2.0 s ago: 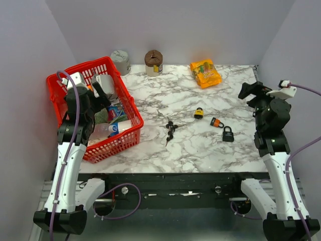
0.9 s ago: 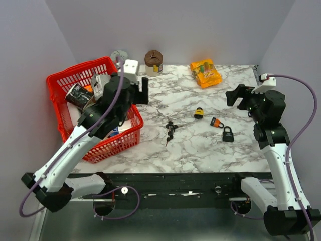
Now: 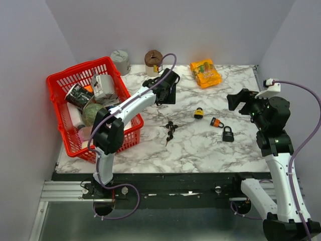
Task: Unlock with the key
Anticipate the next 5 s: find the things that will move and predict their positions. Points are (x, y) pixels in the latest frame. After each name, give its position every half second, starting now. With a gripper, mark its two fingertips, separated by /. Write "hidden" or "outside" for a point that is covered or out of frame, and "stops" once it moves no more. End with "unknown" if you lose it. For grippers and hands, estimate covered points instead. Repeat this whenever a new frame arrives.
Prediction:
small silver keys on ring: (158, 115) (158, 115) (158, 115) (158, 115) hidden (174, 120) (176, 128) (178, 127) (180, 124) (185, 118) (185, 116)
robot's left gripper: (157, 102)/(171, 102) (151, 109)/(162, 110) (154, 115)/(161, 116) (158, 114)/(158, 114) (161, 117)/(161, 117) (176, 118)/(176, 118) (178, 126)/(178, 126) (179, 127)/(179, 127) (179, 125)/(180, 126) (176, 114)/(184, 121) (184, 113)/(191, 121)
robot's right gripper: (229, 95)/(246, 97) (228, 97)/(244, 99) (228, 97)/(244, 99) (227, 98)/(244, 100) (222, 101)/(236, 101) (198, 112)/(207, 105) (184, 123)/(189, 117) (181, 126)/(184, 122) (180, 124)/(180, 124) (185, 114)/(185, 114) (184, 110)/(184, 110)

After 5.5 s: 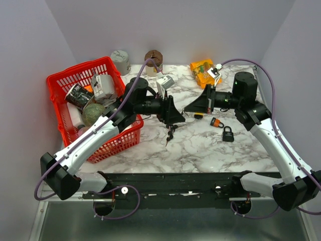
small silver keys on ring: (185, 113) (184, 113) (184, 113) (184, 115) (184, 115) (184, 115) (186, 116) (188, 114) (193, 104) (198, 97) (198, 97)
robot's left gripper: (182, 115)/(186, 120) (181, 115)/(185, 119) (183, 116)/(184, 117) (181, 118)/(182, 119) (178, 117)/(186, 126) (182, 115)/(187, 121) (184, 117)/(184, 117) (179, 118)/(186, 125) (186, 109)/(195, 116) (196, 100)/(205, 103) (201, 100)/(204, 101)
robot's right gripper: (185, 110)/(185, 110) (185, 110)/(185, 110) (185, 110)/(185, 110) (185, 113)/(185, 113) (185, 112)/(185, 112) (185, 112)/(185, 112) (185, 111)/(185, 111) (187, 113)/(187, 113) (196, 98)/(196, 98) (199, 93)/(199, 93) (200, 93)/(200, 93)

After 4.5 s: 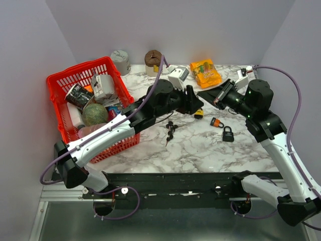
small silver keys on ring: (198, 97) (198, 97) (197, 99) (186, 123) (184, 130) (184, 132) (184, 134) (184, 128) (189, 113) (187, 112) (184, 113)
robot's left gripper: (195, 101)/(204, 103) (201, 100)/(204, 101) (199, 105)/(199, 105) (187, 131)/(187, 131) (185, 140)/(185, 140) (186, 139)/(186, 139) (185, 140)/(185, 140) (171, 118)/(178, 120) (174, 113)/(180, 103) (181, 115)/(186, 102) (186, 114)/(188, 108)
robot's right gripper: (199, 93)/(199, 93) (200, 93)/(200, 93) (202, 94)/(204, 96) (193, 111)/(196, 107) (185, 127)/(186, 123) (183, 130)/(183, 129) (183, 131)/(183, 131) (188, 125)/(188, 125) (192, 109)/(192, 109) (188, 110)/(188, 110) (187, 111)/(187, 111)

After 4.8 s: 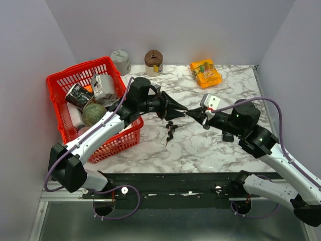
small silver keys on ring: (184, 112) (185, 113) (186, 113) (182, 107) (180, 107) (183, 110) (185, 113) (185, 111) (185, 112) (202, 109) (226, 106)
robot's left gripper: (186, 114)/(188, 108) (187, 114)/(188, 110) (187, 112)/(187, 112) (183, 101)/(183, 101) (182, 101)/(182, 101) (187, 99)/(187, 99) (189, 99)/(189, 99) (189, 99)/(189, 99) (190, 100)/(190, 100) (190, 91)/(200, 93) (198, 105)/(211, 106)
robot's right gripper: (186, 112)/(186, 112) (186, 112)/(186, 112) (185, 116)/(186, 114) (185, 121)/(193, 111) (192, 106)/(195, 102) (188, 109)/(189, 106) (187, 109)/(188, 107) (187, 109)/(187, 107) (186, 108)/(186, 108) (200, 99)/(200, 99) (231, 103)/(231, 103)

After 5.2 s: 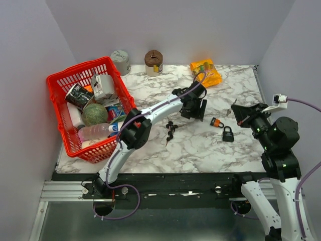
small silver keys on ring: (231, 107) (228, 107) (228, 107) (227, 107) (221, 112) (201, 129) (198, 129) (195, 128) (192, 125) (191, 124) (183, 125)
yellow padlock: (199, 113) (199, 113) (199, 113) (199, 113) (192, 115) (192, 110) (188, 114) (188, 114) (188, 114) (188, 114) (185, 114)
robot's left gripper: (191, 118)/(203, 120) (188, 118)/(201, 120) (194, 116)/(207, 117) (195, 113)/(204, 115) (189, 118)/(197, 118) (191, 110)/(199, 107) (186, 115)/(194, 112) stops
robot's right gripper: (233, 105)/(233, 105) (230, 105)/(230, 105) (229, 106)/(229, 106) (229, 106)/(229, 106) (222, 110)/(222, 110) (202, 127)/(202, 127) (198, 127)/(198, 127) (195, 126)/(195, 126) (192, 122)/(192, 122) (191, 122)/(191, 122) (183, 124)/(183, 124)

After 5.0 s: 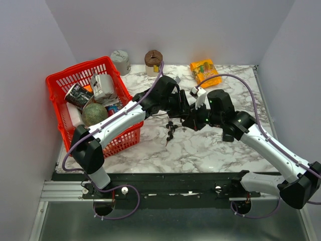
small silver keys on ring: (183, 126) (180, 126) (188, 126) (187, 122) (187, 119) (186, 118) (185, 117) (185, 115) (185, 111) (184, 108) (183, 107)
yellow padlock: (185, 114) (184, 112) (188, 110) (188, 109) (188, 107) (187, 105) (187, 103) (186, 100) (185, 97) (183, 94) (181, 92)
robot's left gripper: (186, 116)/(195, 114) (185, 115)/(194, 112) (185, 111)/(194, 108) (184, 109)/(193, 105) (184, 108)/(193, 105) (184, 107)/(192, 104) (182, 106)/(191, 103) (181, 105)/(191, 103) (181, 101)/(190, 99) (179, 98)/(188, 96) (178, 97)/(187, 94)
robot's right gripper: (183, 124)/(183, 124) (180, 124)/(180, 124) (188, 125)/(188, 125) (191, 126)/(191, 126) (189, 117)/(189, 117) (188, 115)/(188, 115) (188, 113)/(188, 113) (186, 112)/(186, 112) (187, 108)/(187, 108) (186, 102)/(186, 102) (185, 101)/(185, 101)

